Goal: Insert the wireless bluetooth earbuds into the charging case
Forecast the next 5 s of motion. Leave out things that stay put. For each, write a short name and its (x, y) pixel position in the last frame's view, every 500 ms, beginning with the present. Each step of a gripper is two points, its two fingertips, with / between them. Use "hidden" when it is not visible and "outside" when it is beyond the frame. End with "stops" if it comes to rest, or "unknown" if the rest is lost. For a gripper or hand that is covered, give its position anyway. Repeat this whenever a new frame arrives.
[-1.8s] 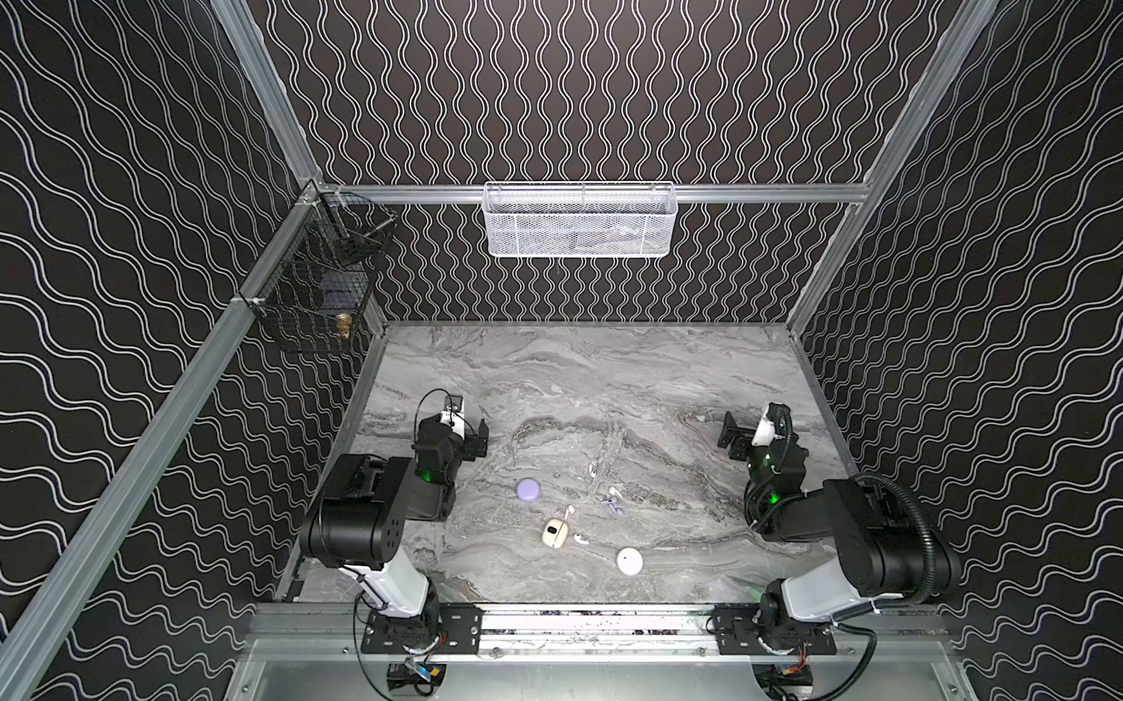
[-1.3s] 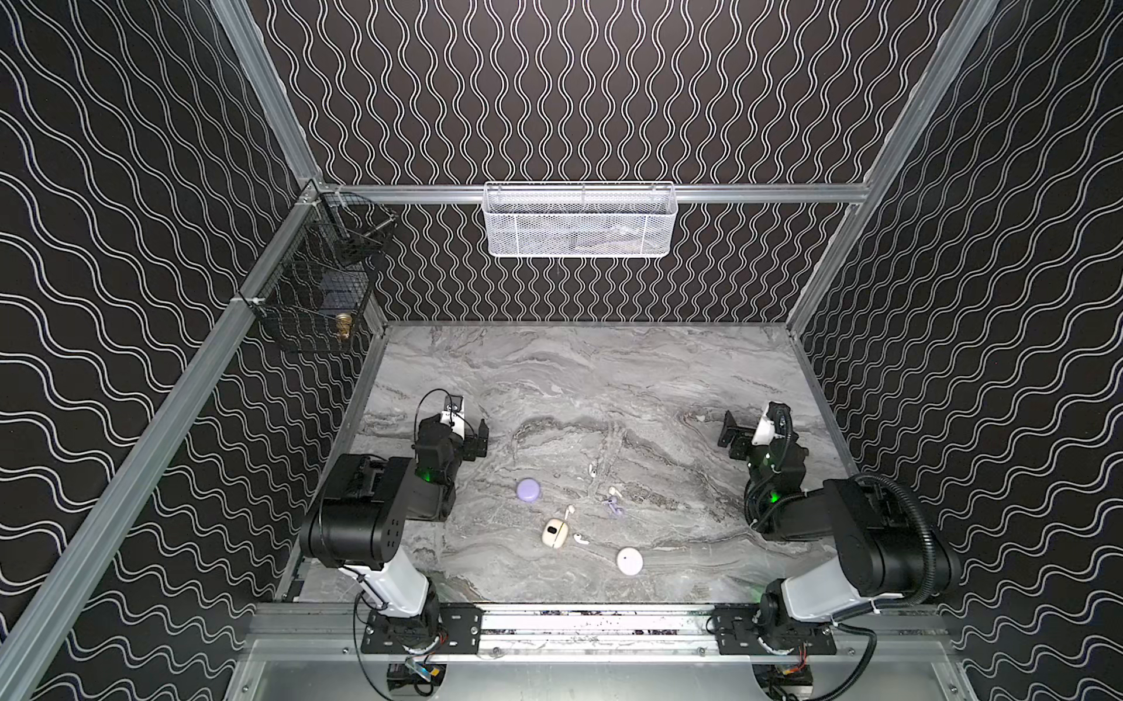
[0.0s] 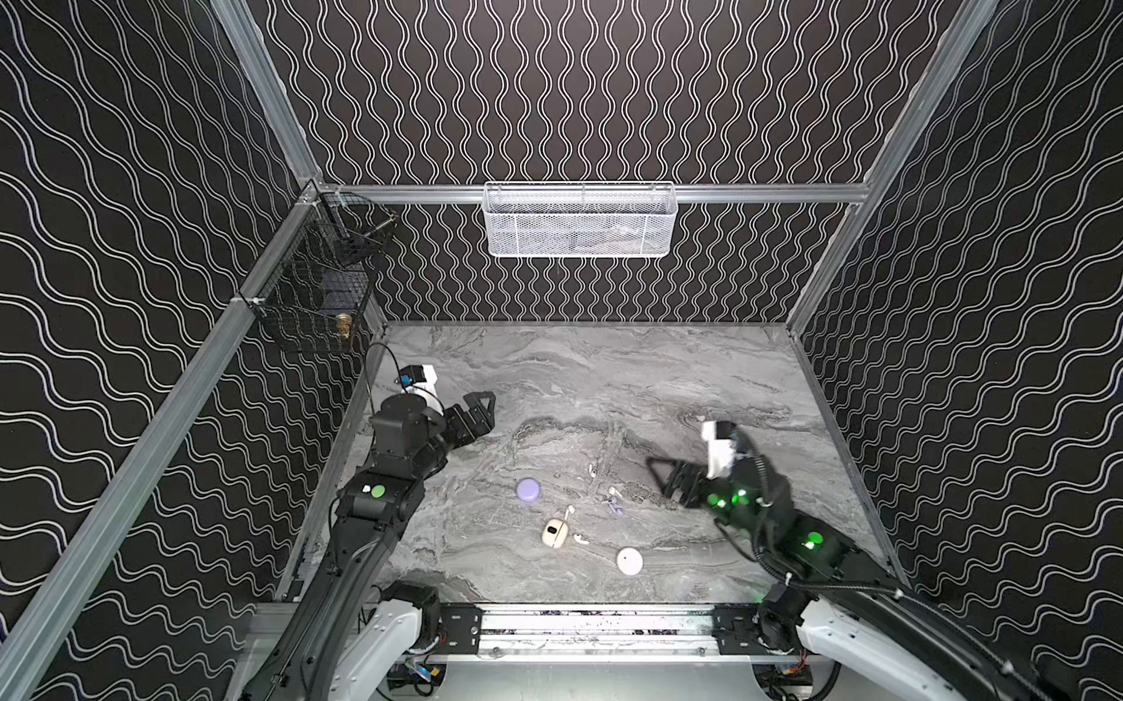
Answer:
cream charging case: (555, 533) hidden hidden hidden hidden hidden hidden hidden (563, 438) (576, 435) (577, 434)
robot's left gripper: (455, 411)/(491, 395) (443, 450)/(474, 430) (440, 439)/(473, 421) (441, 439)/(474, 421) (439, 438)/(472, 420) (437, 439)/(470, 420) (437, 439)/(470, 420) (406, 415)/(444, 388) (461, 401)/(497, 394) (527, 419)/(549, 428) (553, 437)/(568, 450)
robot's right gripper: (647, 459)/(676, 461) (544, 524)/(575, 518) (531, 539)/(561, 532) (529, 537)/(561, 531) (513, 538)/(544, 525) (520, 542)/(546, 525) (522, 538)/(539, 526) (517, 505)/(531, 488) (561, 450)/(574, 430) (576, 436)/(589, 416) (567, 445)/(579, 423)

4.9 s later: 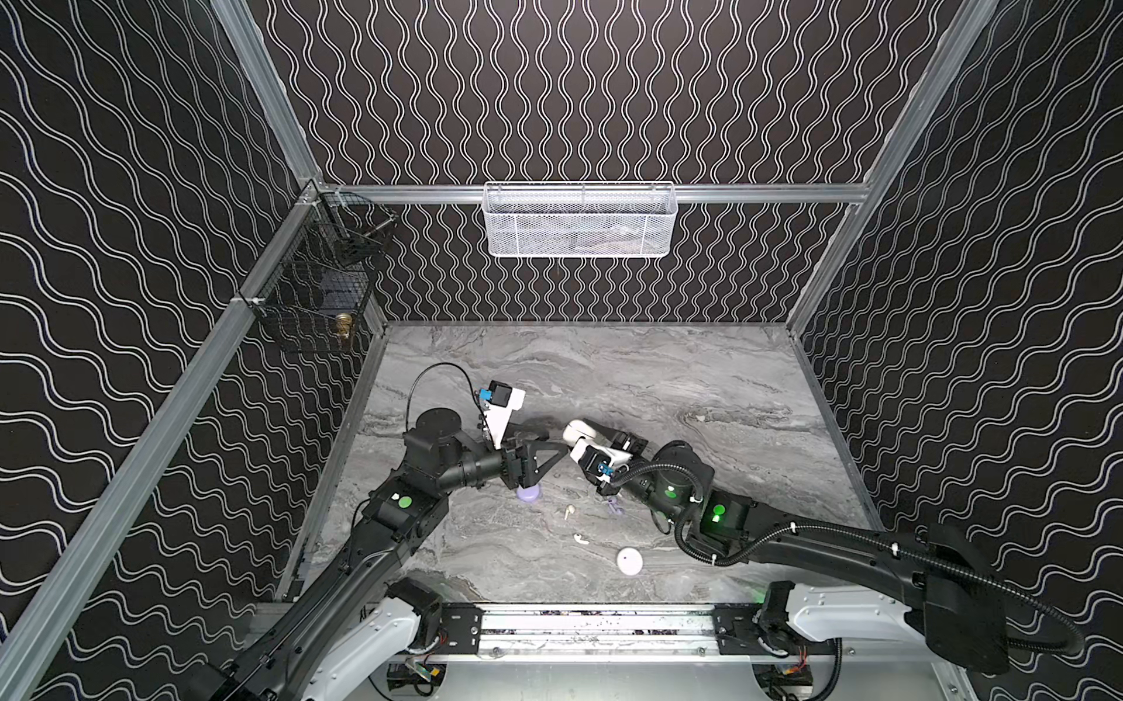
cream charging case: (579, 433) (570, 435) (567, 434) (568, 444) (566, 467) (565, 481) (564, 481) (556, 480) stops
robot's left gripper: (548, 434)/(565, 447) (566, 442)/(573, 447) (566, 438)/(569, 441) (565, 453)/(570, 458) (561, 475)/(564, 484) (565, 481)/(567, 490) (566, 484)/(568, 494) (553, 487)/(557, 496) stops
robot's right gripper: (571, 442)/(583, 421) (561, 447)/(573, 426) (556, 444)/(567, 422) (570, 468)/(595, 425) (580, 485)/(595, 452) (573, 481)/(584, 454) (575, 466)/(588, 441) (616, 411)/(638, 405) (621, 464)/(641, 464) (609, 481)/(626, 479) (605, 486)/(622, 483)

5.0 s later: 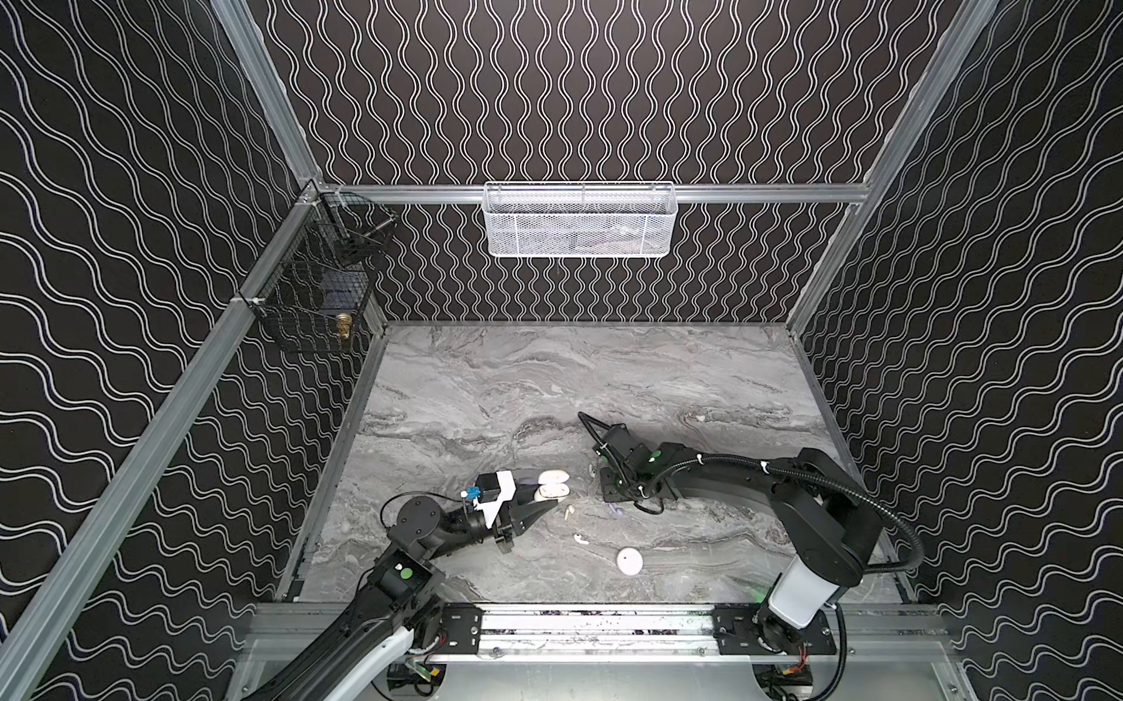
robot's right gripper: (605, 486)/(622, 483) (615, 486)/(628, 484) (616, 490)/(636, 488) (613, 491)/(625, 490) (613, 488)/(628, 486) (615, 487)/(628, 486) (611, 484)/(623, 482) (613, 488)/(623, 486) (619, 486)/(626, 485) (611, 417)/(618, 416) (565, 454)/(572, 450)

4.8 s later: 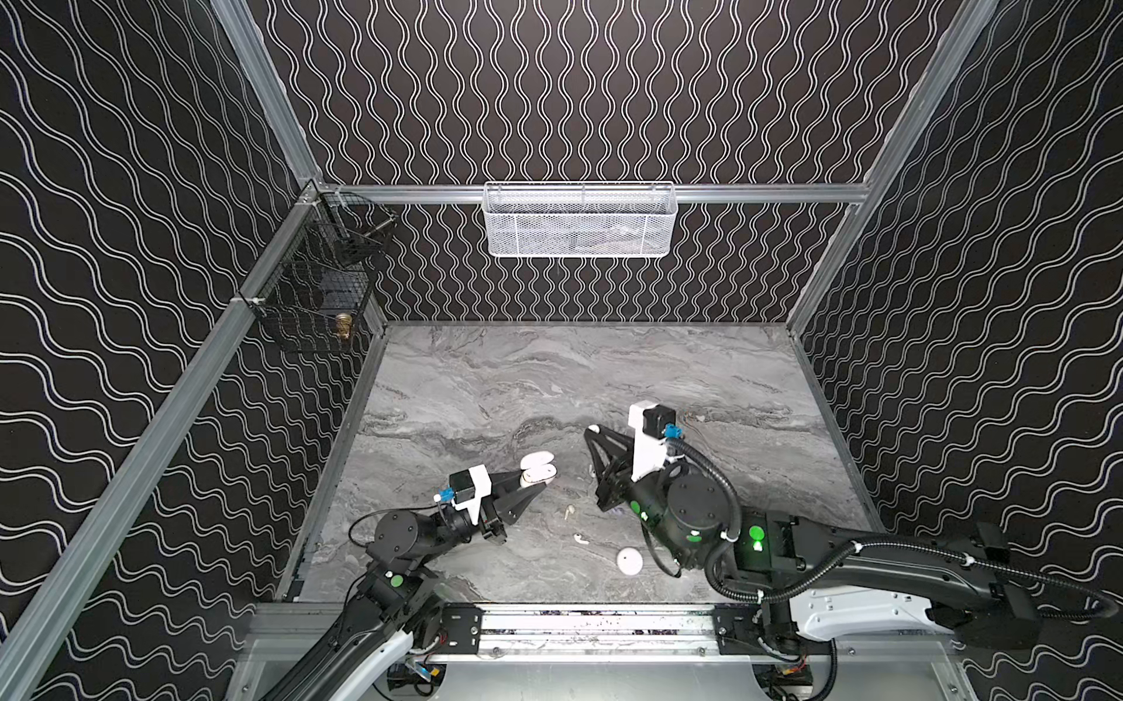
cream charging case: (537, 468) (528, 484) (525, 485) (521, 485) (521, 483) (519, 480) (514, 476) (511, 473) (515, 474) (519, 481) (519, 482)
cream earbud: (593, 428) (555, 471) (540, 475) (537, 473) (537, 475) (535, 475) (531, 473) (521, 475) (525, 476) (530, 482) hidden
robot's left gripper: (538, 472)/(543, 482) (529, 486)/(533, 497) (528, 487)/(532, 498) (525, 487)/(530, 498) (524, 486)/(528, 497) (521, 484)/(526, 495) (516, 480)/(521, 490) (512, 478)/(517, 488) (517, 478)/(522, 489) (522, 486)/(527, 497) (522, 488)/(526, 499)
robot's right gripper: (589, 430)/(596, 427) (552, 475)/(558, 469) (537, 479)/(543, 472) (535, 477)/(541, 470) (536, 479)/(542, 472) (534, 479)/(540, 472) (530, 477)/(536, 470) (519, 487)/(539, 464) (554, 491)/(567, 471) (533, 488)/(538, 479) (542, 480)/(550, 470)

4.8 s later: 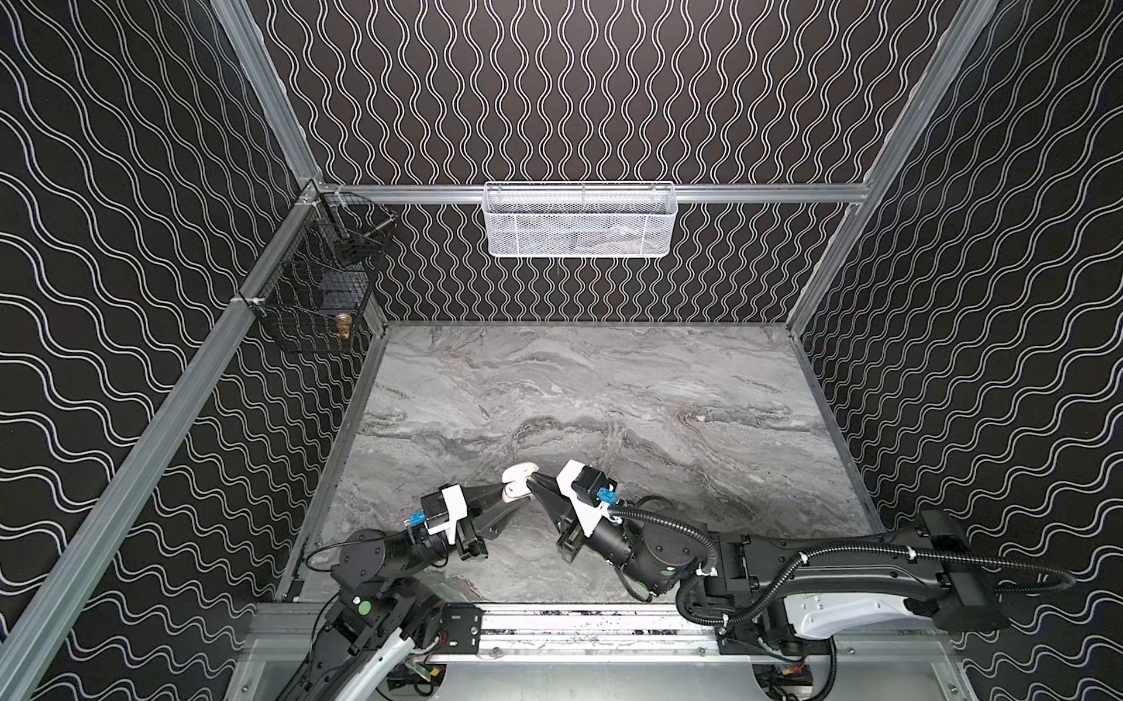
robot's right gripper: (529, 482)/(534, 476) (600, 453)/(610, 446) (606, 465)/(621, 462) (566, 480)/(583, 476) (554, 506)/(573, 499) (554, 515)/(573, 508) (561, 520)/(578, 514) (565, 521)/(583, 514) (560, 514)/(577, 508) stops

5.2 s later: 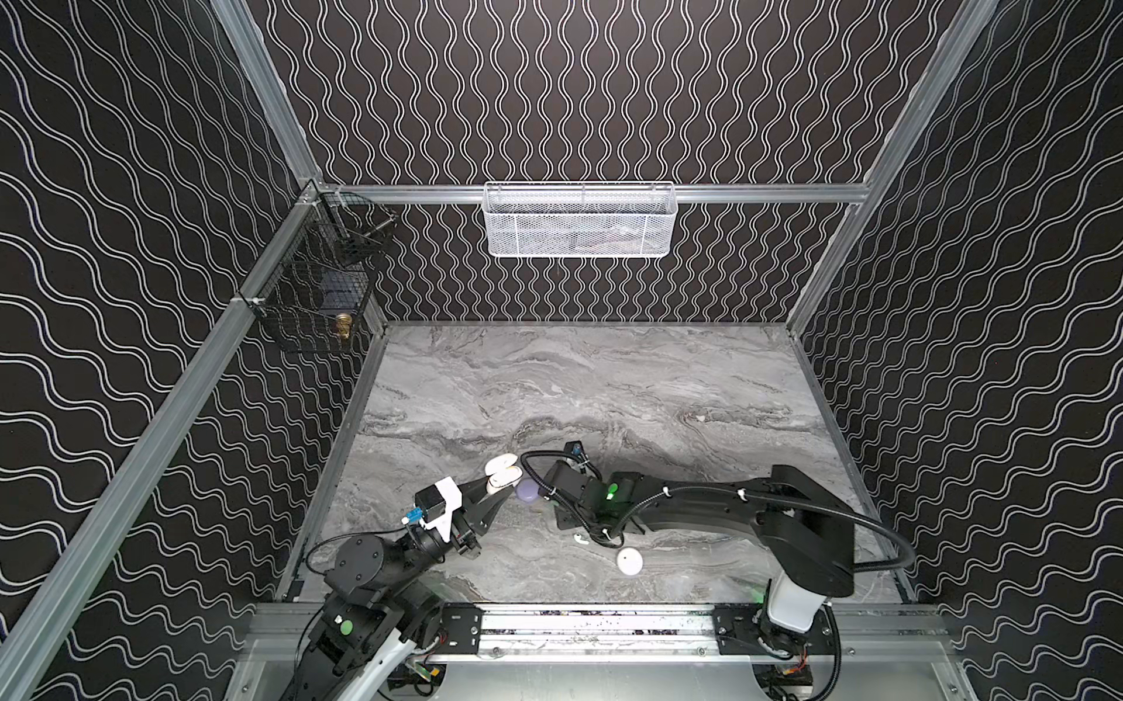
robot's right gripper: (566, 501)/(572, 499) (573, 449)/(579, 448) (558, 430)/(564, 428) (514, 441)/(520, 437) (494, 452)/(499, 447) (487, 455)/(492, 452) (491, 456)/(496, 453) (491, 462)/(497, 459) (485, 473)/(500, 464) (521, 469)/(533, 460) (487, 477)/(498, 467)

